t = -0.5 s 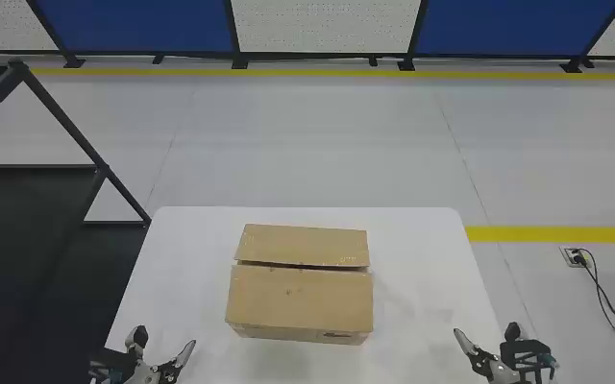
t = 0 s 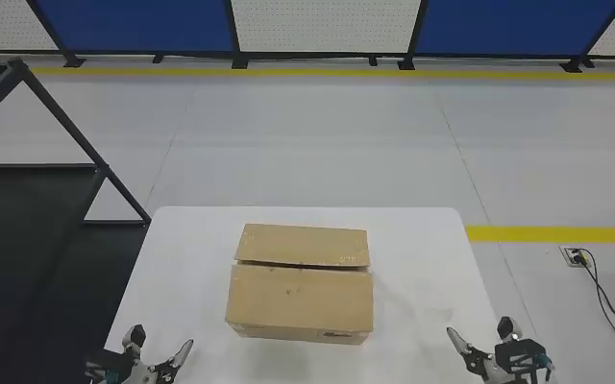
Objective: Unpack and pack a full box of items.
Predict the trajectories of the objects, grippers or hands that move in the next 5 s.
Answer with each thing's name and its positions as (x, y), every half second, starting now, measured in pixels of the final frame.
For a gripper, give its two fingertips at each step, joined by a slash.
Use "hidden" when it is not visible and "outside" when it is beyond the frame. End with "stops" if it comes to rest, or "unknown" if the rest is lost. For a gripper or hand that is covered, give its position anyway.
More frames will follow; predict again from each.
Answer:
robot's left gripper: (134, 328)/(194, 344) (132, 328)/(194, 359) (131, 319)/(192, 344) (146, 300)/(197, 326) (161, 292)/(204, 317) (177, 278)/(208, 301) (181, 273)/(203, 288) (181, 271)/(199, 282) stops
robot's right gripper: (444, 332)/(508, 319) (416, 352)/(479, 311) (410, 350)/(471, 306) (386, 353)/(425, 293) (372, 337)/(410, 286) (364, 303)/(386, 274) (363, 282)/(380, 270) (365, 286)/(367, 273) (380, 367)/(362, 310) outside/(358, 355) outside/(358, 348)

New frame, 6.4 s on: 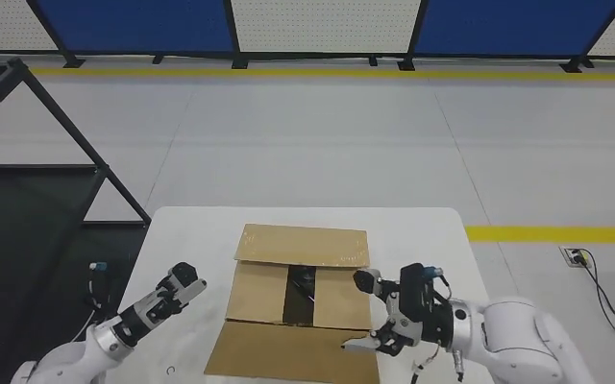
robot's left gripper: (191, 268)/(204, 285) (196, 278)/(201, 301) (207, 283)/(206, 308) (204, 291)/(198, 320) (203, 292)/(196, 321) (202, 293)/(194, 323) (199, 293)/(187, 323) (200, 295)/(187, 325) (189, 301)/(173, 332) (184, 299)/(167, 328) (184, 301)/(165, 332)
robot's right gripper: (344, 352)/(356, 272) (320, 303)/(354, 238) (316, 305)/(343, 240) (326, 276)/(353, 222) (340, 271)/(361, 218) (337, 237)/(370, 187) (333, 225)/(367, 174) (338, 211)/(379, 167) (343, 201)/(379, 160) (341, 208)/(377, 168) (343, 224)/(380, 187)

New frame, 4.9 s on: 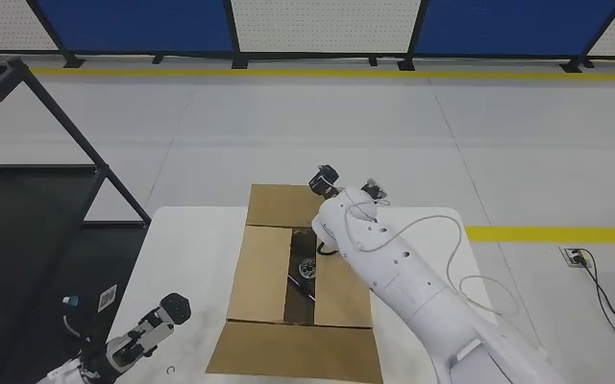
robot's left gripper: (185, 299)/(167, 330) (184, 303)/(164, 335) (185, 305)/(166, 337) (192, 302)/(176, 333) (196, 299)/(185, 330) (187, 290)/(174, 314) (175, 283)/(151, 299) (183, 284)/(163, 294) (184, 282)/(162, 286) (184, 283)/(161, 286) (180, 283)/(156, 287)
robot's right gripper: (342, 220)/(380, 183) (339, 224)/(378, 189) (324, 204)/(364, 171) (315, 199)/(356, 163) (330, 212)/(369, 173) (316, 224)/(347, 187) (307, 250)/(323, 230) (281, 266)/(305, 254) (257, 268)/(298, 265) (255, 271)/(296, 273) (251, 275)/(291, 278)

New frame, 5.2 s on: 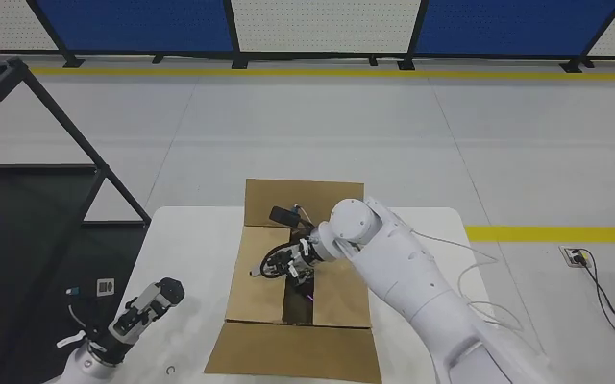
robot's left gripper: (178, 284)/(154, 287) (179, 283)/(155, 286) (170, 283)/(144, 285) (165, 277)/(137, 278) (126, 291)/(71, 299) (151, 304)/(90, 319) (172, 306)/(125, 304) (180, 302)/(140, 292) (191, 308)/(167, 289) (197, 311)/(181, 290) (176, 300)/(154, 289)
robot's right gripper: (249, 272)/(291, 275) (238, 264)/(273, 266) (210, 248)/(243, 250) (195, 250)/(230, 253) (170, 255)/(211, 260) (160, 257)/(205, 264) (162, 259)/(206, 268) (162, 232)/(203, 237) (209, 191)/(233, 198) (294, 190)/(297, 190) (321, 191)/(322, 197)

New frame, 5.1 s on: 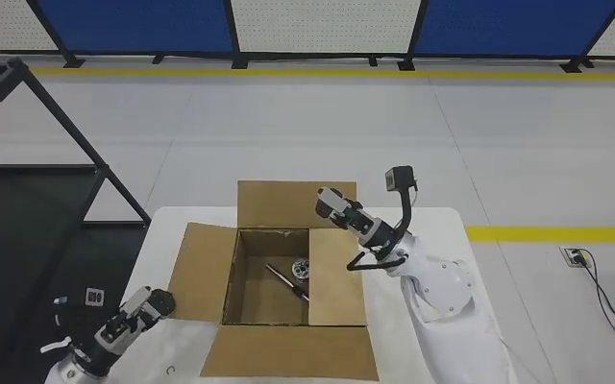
robot's left gripper: (169, 296)/(145, 289) (165, 296)/(136, 310) (178, 295)/(157, 290) (182, 294)/(170, 272) (202, 302)/(194, 274) (208, 306)/(201, 278) (208, 302)/(200, 275) (175, 282)/(157, 263) (203, 273)/(191, 250) (249, 274)/(251, 243) (259, 273)/(266, 244)
robot's right gripper: (321, 192)/(321, 197) (321, 192)/(321, 197) (332, 191)/(328, 195) (337, 194)/(332, 197) (342, 199)/(336, 200) (342, 199)/(336, 199) (343, 199)/(337, 200) (345, 204)/(338, 203) (355, 214)/(348, 211) (381, 225)/(368, 221) (381, 227)/(366, 223)

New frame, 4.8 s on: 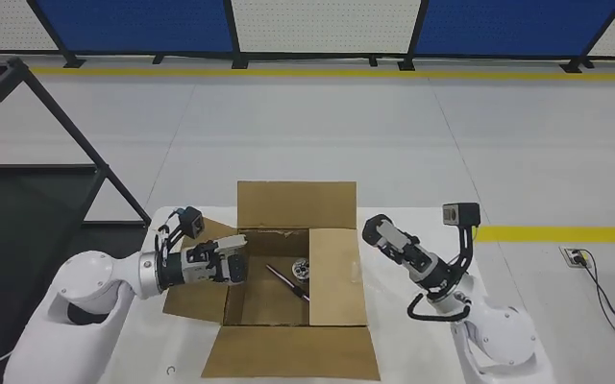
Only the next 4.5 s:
robot's left gripper: (245, 269)/(245, 237) (286, 280)/(303, 253) (311, 278)/(328, 251) (328, 264)/(346, 242) (356, 247)/(383, 225) (378, 246)/(407, 222) (370, 242)/(391, 218) (332, 269)/(332, 255) (327, 259)/(319, 244) (292, 247)/(247, 244)
robot's right gripper: (381, 225)/(368, 221) (390, 239)/(371, 231) (401, 261)/(376, 244) (390, 304)/(363, 270) (366, 315)/(356, 282) (366, 298)/(374, 285) (385, 289)/(395, 288) (393, 278)/(402, 286) (391, 279)/(401, 289) (394, 282)/(402, 298)

